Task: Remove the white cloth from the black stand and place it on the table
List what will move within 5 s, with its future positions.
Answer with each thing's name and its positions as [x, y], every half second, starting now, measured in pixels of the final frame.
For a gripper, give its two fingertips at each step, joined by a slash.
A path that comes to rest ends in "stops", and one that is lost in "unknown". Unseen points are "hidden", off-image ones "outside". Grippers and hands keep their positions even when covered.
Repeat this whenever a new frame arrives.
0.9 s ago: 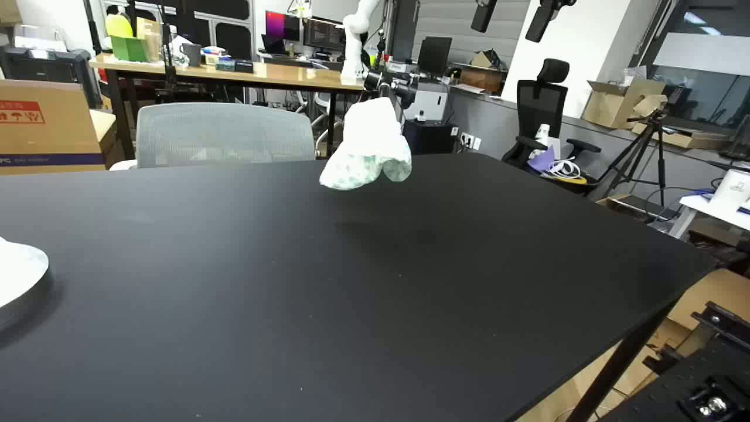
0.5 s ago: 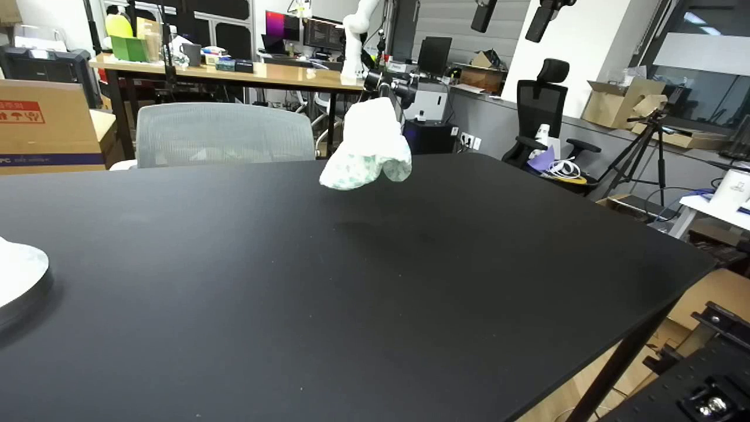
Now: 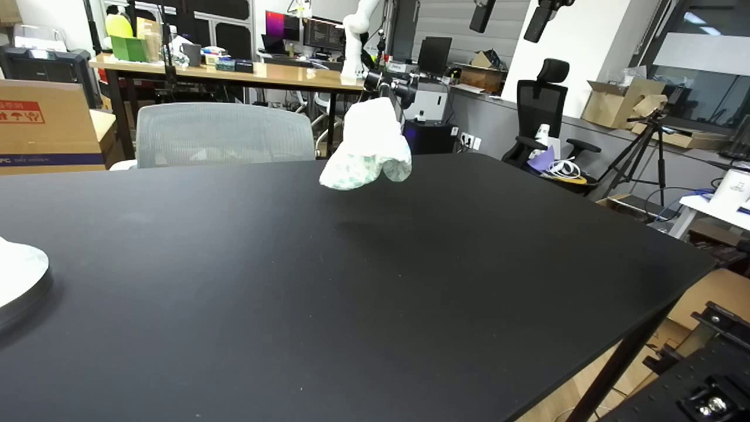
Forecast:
white cloth with green pattern: [368, 147] [368, 147] [368, 147] [368, 147] [367, 147] [366, 138] [373, 126] [407, 104] [448, 112] [462, 165] [448, 207]
gripper: [528, 38]/[479, 30] [471, 65]/[426, 62] [421, 97]/[381, 100] [412, 115]/[379, 120] [398, 132]/[384, 136] [385, 133]/[383, 134] [388, 100]/[386, 100] [418, 74]/[416, 74] [472, 82]/[470, 82] [481, 145]/[479, 145] [470, 191]/[468, 192]

